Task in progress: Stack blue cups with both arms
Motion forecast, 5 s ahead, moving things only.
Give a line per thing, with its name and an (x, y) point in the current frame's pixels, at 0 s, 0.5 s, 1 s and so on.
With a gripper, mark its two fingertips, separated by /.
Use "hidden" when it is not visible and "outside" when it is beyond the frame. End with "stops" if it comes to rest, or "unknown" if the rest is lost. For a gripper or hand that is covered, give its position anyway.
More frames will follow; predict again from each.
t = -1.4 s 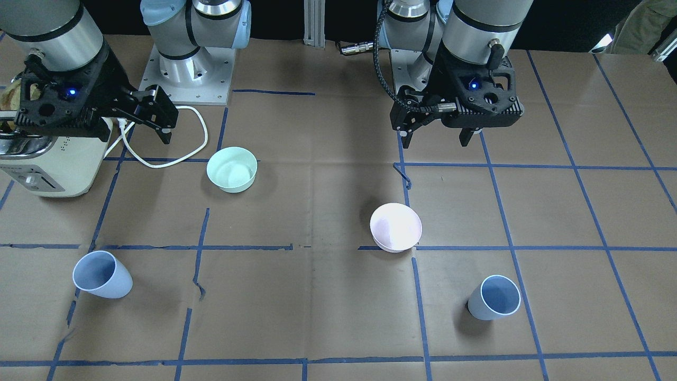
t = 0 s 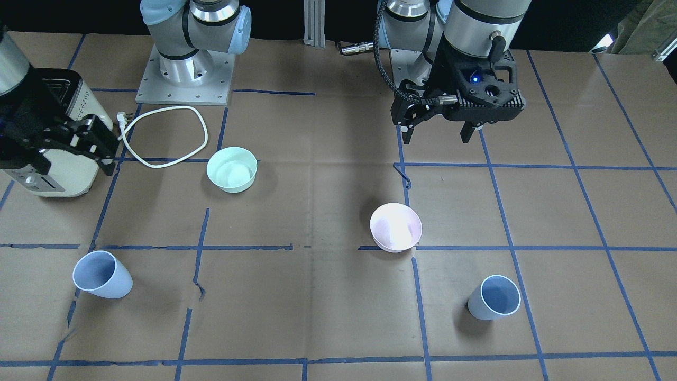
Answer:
blue cup: (103, 274) (103, 274) (103, 274) (103, 274) (103, 274) (103, 274) (103, 271) (86, 264) (65, 247) (61, 212) (89, 205)
blue cup: (494, 297) (494, 297) (494, 297) (494, 297) (494, 297) (494, 297) (492, 297) (430, 293) (358, 288) (324, 289) (307, 289)
robot's left gripper: (460, 141)/(407, 142) (476, 170)/(424, 172) (510, 226)/(461, 227) (507, 265)/(461, 266) (500, 292)/(457, 293) (488, 296)/(456, 297) (477, 296)/(475, 296) (432, 293)/(430, 293) (330, 282)/(328, 283) (295, 281)/(292, 282) (313, 270)/(277, 275)
robot's right gripper: (109, 172)/(49, 171) (32, 227)/outside (50, 257)/outside (82, 263)/(33, 267) (93, 258)/(47, 260) (95, 262)/(52, 264) (84, 266)/(75, 267) (70, 270)/(68, 270) (31, 233)/(28, 233) (25, 189)/(23, 189) (30, 189)/(28, 189)

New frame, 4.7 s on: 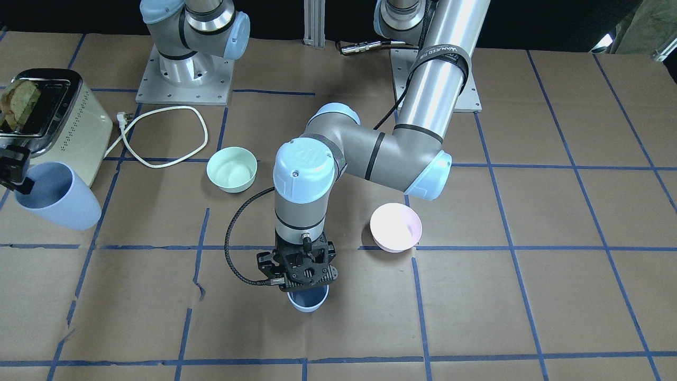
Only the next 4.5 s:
blue cup: (59, 196) (116, 213) (172, 230) (228, 247) (292, 251) (307, 262) (308, 274) (307, 279) stops
robot's left gripper: (303, 279)/(285, 282) (327, 248)/(279, 254) (390, 183)/(337, 184) (454, 140)/(401, 138) (470, 131)/(419, 130) stops
robot's right gripper: (28, 188)/(26, 188) (31, 190)/(29, 190) (56, 203)/(53, 203) (188, 238)/(186, 237) (277, 237)/(275, 237) (286, 259)/(284, 259) (287, 264)/(285, 263) (290, 272)/(284, 270) (280, 273)/(238, 266) (210, 215)/(152, 211)

